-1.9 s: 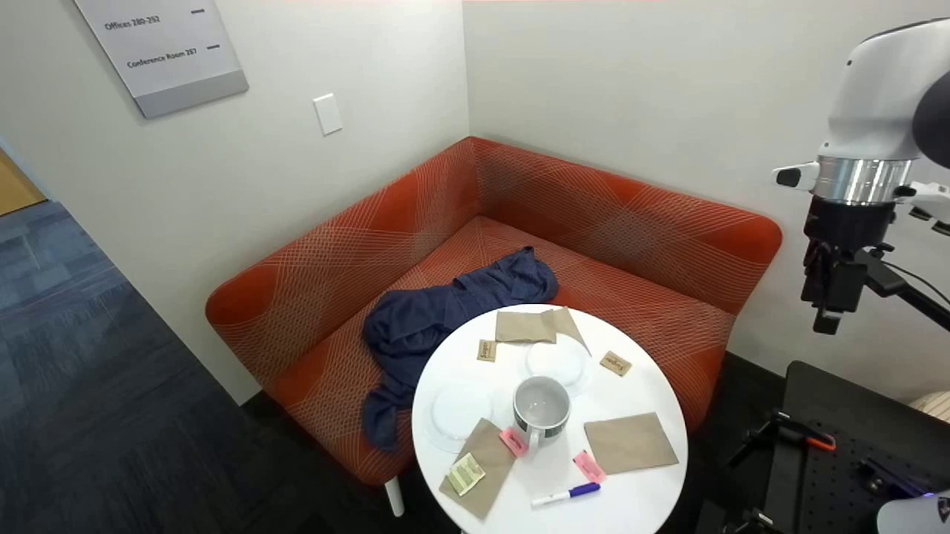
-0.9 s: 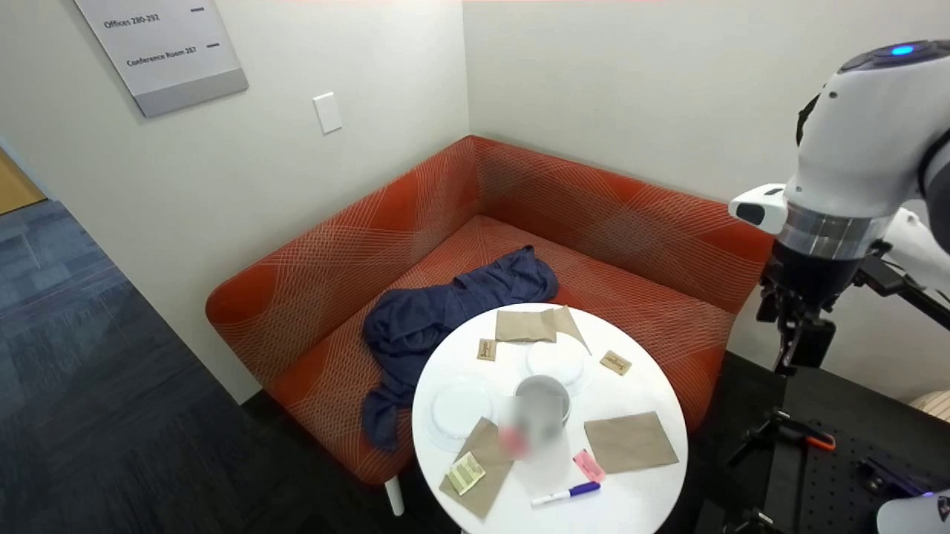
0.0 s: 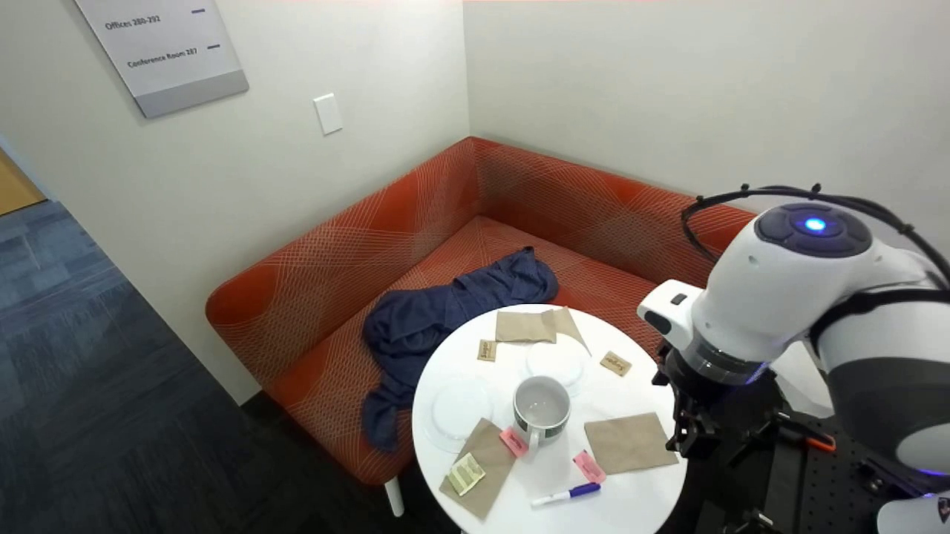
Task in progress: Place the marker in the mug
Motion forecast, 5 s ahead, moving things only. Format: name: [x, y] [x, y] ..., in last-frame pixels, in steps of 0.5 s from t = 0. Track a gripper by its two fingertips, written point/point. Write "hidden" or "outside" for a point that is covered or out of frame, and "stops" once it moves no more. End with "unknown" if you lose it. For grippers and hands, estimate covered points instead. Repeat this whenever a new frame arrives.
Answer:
gripper: [658, 384]/[672, 443] [625, 410]/[643, 467] [604, 428]/[622, 483] [593, 445]/[611, 498] [586, 469]/[606, 522] [584, 468]/[604, 521] [576, 465]/[596, 517] [565, 469]/[585, 519] [561, 474]/[578, 517] [562, 479]/[575, 517] [565, 495]/[568, 504]

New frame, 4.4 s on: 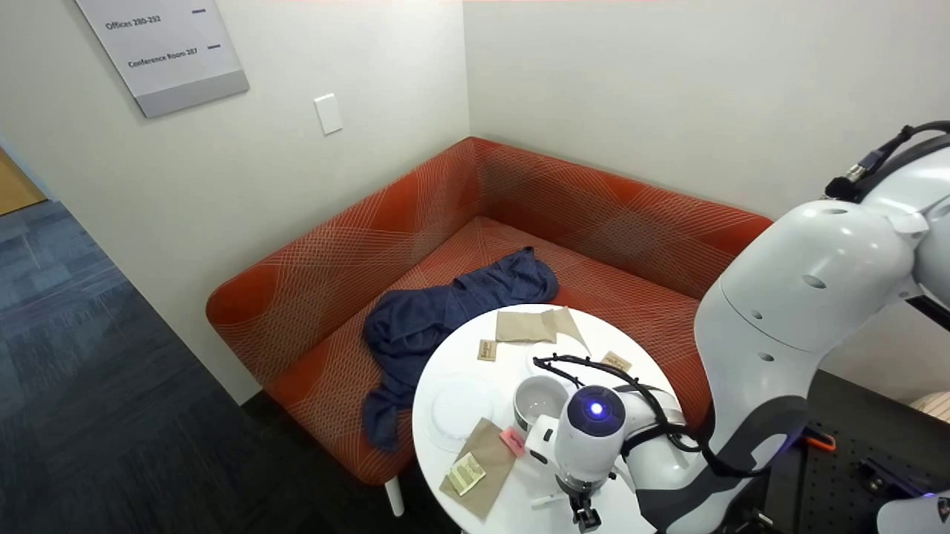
white marker with blue cap: [566, 495] [566, 498] [566, 501] [556, 507] [549, 479] [545, 428] [547, 394] [545, 388] [540, 390] [537, 398] [535, 406]
gripper: [561, 478]/[576, 518] [564, 492]/[570, 507] [564, 497]/[567, 504] [551, 501]/[555, 509] [545, 476]/[548, 485] [544, 424]/[546, 432] [546, 389]/[547, 396] [543, 385]/[544, 391] [538, 385]/[539, 392] [533, 394]/[534, 402] [531, 384]/[537, 416]

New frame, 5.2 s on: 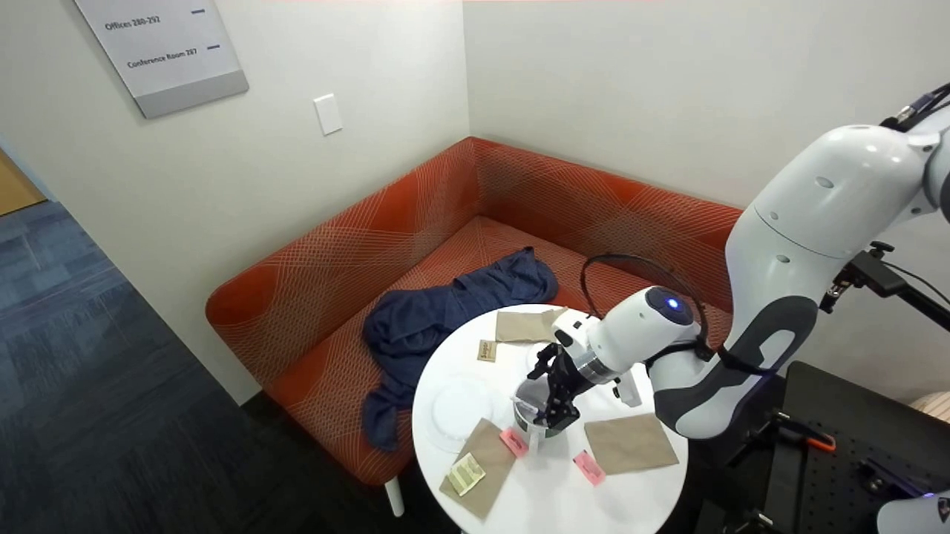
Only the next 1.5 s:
gripper: [531, 378]/[537, 419] [538, 369]/[542, 415] [574, 386]/[574, 434] [591, 392]/[585, 440]

